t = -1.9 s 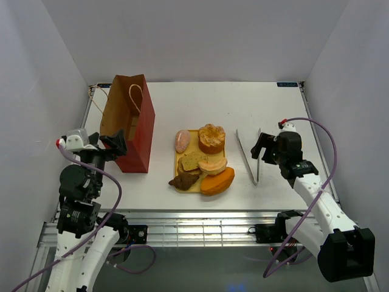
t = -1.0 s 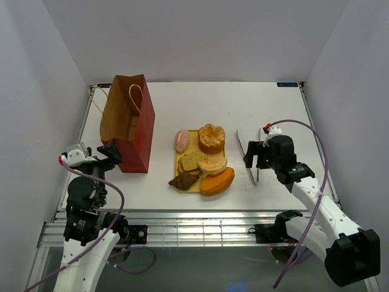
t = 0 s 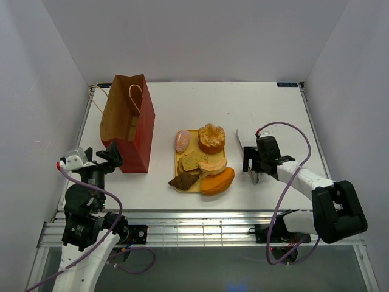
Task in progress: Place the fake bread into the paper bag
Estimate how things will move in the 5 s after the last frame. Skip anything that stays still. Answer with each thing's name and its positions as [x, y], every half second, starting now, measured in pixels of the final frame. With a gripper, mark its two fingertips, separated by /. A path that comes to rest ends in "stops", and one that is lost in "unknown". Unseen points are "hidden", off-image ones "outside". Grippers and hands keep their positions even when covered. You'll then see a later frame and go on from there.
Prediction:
metal tongs: [252, 156] [252, 156] [251, 156] [251, 155] [254, 153] [255, 141] [246, 141] [239, 140] [236, 140] stops
robot's right gripper: [245, 166]/[262, 166] [243, 161]/[261, 161] [242, 159]/[258, 160] [244, 160]/[257, 161] [247, 153]/[261, 153] [249, 144]/[262, 143] [241, 143]/[252, 142] [232, 143]/[243, 142] [230, 143]/[240, 142] [230, 145]/[237, 144] [231, 145]/[233, 145]

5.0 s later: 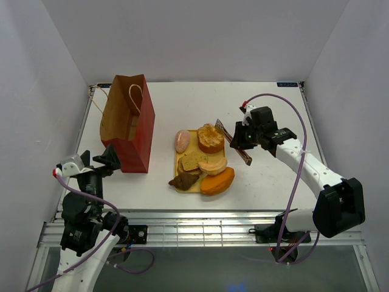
metal tongs: [233, 142] [234, 133] [233, 132] [221, 118] [195, 110] [160, 111] [142, 108] [141, 108] [146, 109] [145, 108] [150, 109]
round orange crusty bread: [210, 139] [217, 131] [213, 130] [194, 113] [162, 104] [123, 110] [109, 111] [111, 111] [121, 113] [142, 134] [145, 135]
red paper bag: [129, 123] [129, 123] [129, 123] [129, 123] [129, 123] [129, 123] [129, 123] [129, 123] [130, 123] [140, 123] [141, 123]
robot's left gripper: [88, 150]/[110, 143] [86, 150]/[109, 143] [85, 151]/[107, 144] [69, 161]/[88, 147] [68, 166]/[85, 151] [72, 163]/[90, 149] [73, 162]/[91, 149] stops
robot's right gripper: [231, 145]/[233, 145] [232, 135]/[234, 135] [230, 135]/[233, 134] [219, 121]/[221, 120] [194, 116]/[196, 114] [161, 115]/[163, 113] [142, 114]/[144, 112] [142, 112]/[143, 111] [147, 114]/[149, 113] [145, 113]/[149, 111] [148, 115]/[152, 113]

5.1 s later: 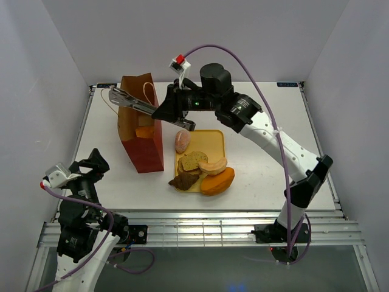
metal tongs: [151, 109] [195, 132] [220, 157] [227, 168] [231, 172] [229, 174] [225, 163] [200, 143] [165, 122] [159, 111] [167, 115]
pale crescent bread: [213, 167] [213, 167] [213, 167] [213, 167] [213, 166] [213, 164] [207, 153] [172, 127] [136, 113] [145, 129] hidden
robot's left gripper: [75, 161]/[94, 148] [79, 157]/[99, 146] [80, 157]/[101, 146] [89, 152]/[111, 144] [97, 149]/[119, 143] [99, 148]/[121, 143] [99, 148]/[121, 143] [95, 149]/[118, 144] stops
robot's right gripper: [152, 115]/[155, 112] [194, 139]/[199, 134] [217, 162]/[223, 157] [223, 176]/[231, 168] [228, 179]/[236, 171] [228, 177]/[231, 173] [225, 168]/[228, 165] [199, 144]/[201, 141] [164, 127]/[167, 124] [158, 117]/[165, 111] [167, 122]/[173, 116]

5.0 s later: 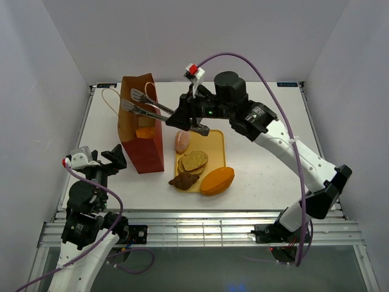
metal tongs: [165, 114] [189, 136] [212, 157] [240, 173] [248, 181] [251, 184] [247, 186] [243, 188] [239, 189] [236, 182] [224, 156]
orange oval loaf: [217, 181] [217, 181] [217, 181] [217, 181] [217, 181] [217, 181] [217, 181] [215, 181] [214, 180] [213, 178] [197, 153]
robot's right gripper: [166, 122]/[171, 115] [189, 144]/[193, 137] [210, 164]/[215, 158] [236, 175]/[244, 173] [242, 183]/[252, 184] [245, 184]/[254, 187] [241, 187]/[250, 192] [235, 187]/[242, 190] [234, 190]/[238, 192] [232, 183]/[236, 184] [226, 155]/[229, 155]

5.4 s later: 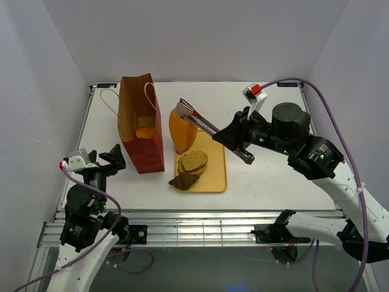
metal tongs: [215, 132] [177, 104] [154, 95] [154, 95] [157, 89] [172, 100] [190, 118] [216, 147] [234, 158] [232, 169] [229, 173]
orange oval loaf: [183, 130] [143, 106] [125, 99] [132, 102] [149, 110] [147, 116] [146, 122] stops
robot's right gripper: [213, 135]/[216, 133] [175, 102]/[178, 99] [154, 99]/[157, 97] [156, 100]/[159, 98] [156, 94]/[163, 91] [159, 98]/[164, 94] [192, 126]/[196, 120] [213, 150]/[220, 147] [230, 159]/[237, 159] [228, 172]/[234, 173] [225, 174]/[230, 175]

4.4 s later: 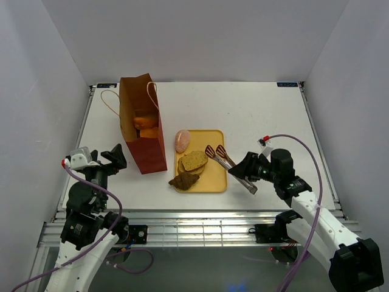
metal tongs: [233, 169] [229, 173] [227, 175] [229, 164] [225, 148] [219, 129] [192, 119] [181, 117] [185, 118] [195, 126] [212, 146]
seeded bread slice: [195, 161] [195, 161] [195, 161] [197, 149] [185, 132] [171, 114] [144, 110] [147, 129] [149, 133] stops
robot's right gripper: [229, 170]/[235, 171] [225, 174]/[231, 175] [226, 176]/[228, 177] [229, 165]/[231, 165] [228, 155]/[230, 154] [220, 135]/[222, 132] [190, 127]/[191, 123] [181, 123]/[185, 117] [181, 124]/[186, 117] [195, 133]/[200, 125] [210, 151]/[219, 147]

